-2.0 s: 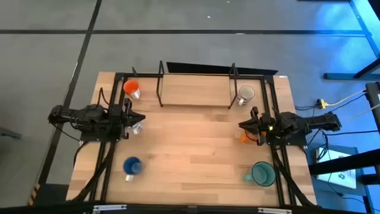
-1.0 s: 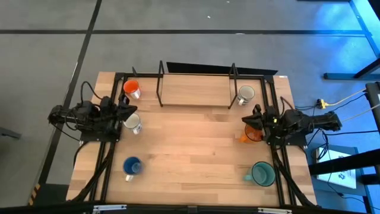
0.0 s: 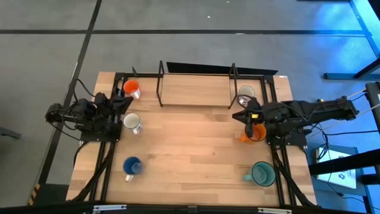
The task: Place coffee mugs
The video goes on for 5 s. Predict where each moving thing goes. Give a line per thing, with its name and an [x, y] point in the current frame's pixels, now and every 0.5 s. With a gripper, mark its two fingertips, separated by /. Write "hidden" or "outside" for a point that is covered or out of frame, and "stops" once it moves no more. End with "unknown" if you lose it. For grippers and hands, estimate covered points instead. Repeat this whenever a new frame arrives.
orange mug: [253, 134] [253, 134] [253, 134] [253, 134] [253, 134] [257, 134] [256, 133] [256, 131] [255, 131] [252, 128] [242, 126]
robot's left gripper: [133, 98]/[133, 99] [142, 99]/[142, 99] [145, 96]/[145, 96] stops
robot's right gripper: [232, 117]/[232, 116] [228, 115]/[228, 114] [231, 122]/[231, 121] [241, 132]/[245, 129] [246, 135]/[253, 132] [244, 132]/[250, 131] [247, 133]/[248, 133] [245, 133]/[246, 133] [242, 131]/[246, 130] [244, 128]/[244, 127] [237, 130]/[237, 129]

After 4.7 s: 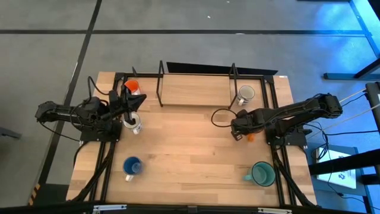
orange mug: [250, 126] [236, 125] [226, 118] [224, 102] [221, 86] [221, 77] stops
robot's left gripper: [146, 95]/[146, 96] [146, 94]/[146, 95] [146, 94]/[146, 95] [146, 94]/[146, 95] [146, 94]/[146, 94] [146, 95]/[146, 96] [146, 95]/[146, 96] [146, 95]/[146, 96] [147, 94]/[147, 95] [160, 99]/[161, 104] [175, 114]/[175, 120]
robot's right gripper: [243, 129]/[244, 129] [232, 128]/[232, 128] [217, 120]/[217, 120] [206, 90]/[206, 90] [211, 79]/[211, 79] [216, 80]/[216, 80] [215, 80]/[217, 79] [215, 79]/[220, 75] [208, 98]/[211, 91] [214, 125]/[216, 118] [229, 149]/[231, 142]

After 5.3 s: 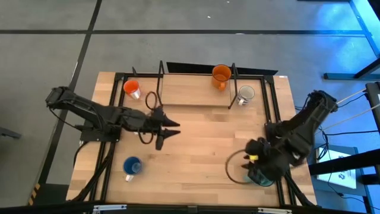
teal mug: [261, 174] [261, 174] hidden hidden [261, 174] [257, 172] [244, 164] [222, 147] [215, 137] stops
robot's left gripper: [180, 127]/[180, 133] [177, 137]/[178, 143] [170, 134]/[170, 140] [169, 128]/[169, 134] stops
robot's right gripper: [242, 166]/[244, 159] [255, 177]/[260, 173] [249, 172]/[256, 171] [250, 174]/[258, 174] [248, 175]/[255, 175] [249, 176]/[250, 176] [236, 172]/[237, 171] [213, 156]/[213, 155] [210, 147]/[210, 146] [208, 147]/[210, 144] [206, 138]/[210, 131]

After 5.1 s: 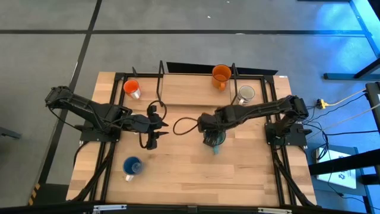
teal mug: [214, 138] [214, 138] [214, 138] [213, 136] [204, 117] [201, 87] [202, 81] [202, 77] stops
robot's left gripper: [168, 126]/[169, 133] [166, 126]/[167, 132] [166, 125]/[167, 130] [163, 123]/[164, 129] [157, 116]/[158, 122] [157, 115]/[158, 121] [156, 110]/[158, 116] [156, 105]/[158, 110] stops
robot's right gripper: [209, 133]/[212, 126] [215, 127]/[216, 121] [214, 130]/[215, 124] [214, 129]/[214, 129] [204, 104]/[204, 104] [204, 75]/[204, 75] [205, 74]/[205, 74] [205, 69]/[205, 69] [206, 70]/[206, 70] [207, 72]/[208, 70] [208, 71]/[209, 68]

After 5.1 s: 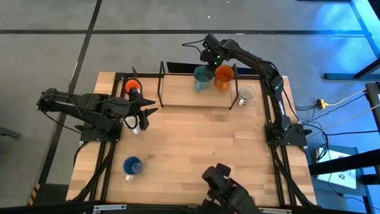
robot's left gripper: [156, 103]/[158, 108] [156, 101]/[158, 106] [157, 105]/[159, 111] [162, 112]/[164, 118] [169, 128]/[170, 134] [170, 131]/[171, 137] [150, 128]/[151, 134] [141, 122]/[142, 128] [135, 111]/[137, 116] [132, 114]/[134, 119] [133, 116]/[135, 121]
robot's right gripper: [208, 71]/[209, 68] [192, 78]/[193, 75] [188, 98]/[189, 94] [200, 114]/[201, 110] [208, 128]/[208, 124] [217, 143]/[217, 138] [216, 136]/[217, 132] [216, 127]/[217, 123] [218, 137]/[221, 132] [222, 143]/[225, 136] [222, 143]/[225, 136]

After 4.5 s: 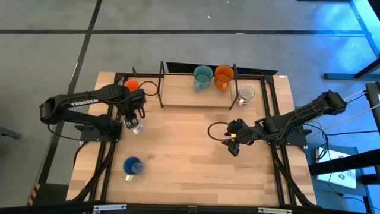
white mug with blue pattern: [133, 123] [133, 122] [134, 121] [136, 121] [141, 121] [156, 118] [170, 111] [180, 97] [181, 88] [182, 83] [185, 81]
robot's left gripper: [132, 114]/[134, 119] [133, 116]/[135, 121] [131, 109]/[133, 114] [135, 114]/[135, 117] [140, 115]/[141, 115] [154, 109]/[154, 109] [167, 102]/[167, 102] [179, 87]/[179, 88] [181, 77]/[181, 77] [182, 76]/[182, 76] [184, 75]/[184, 75]

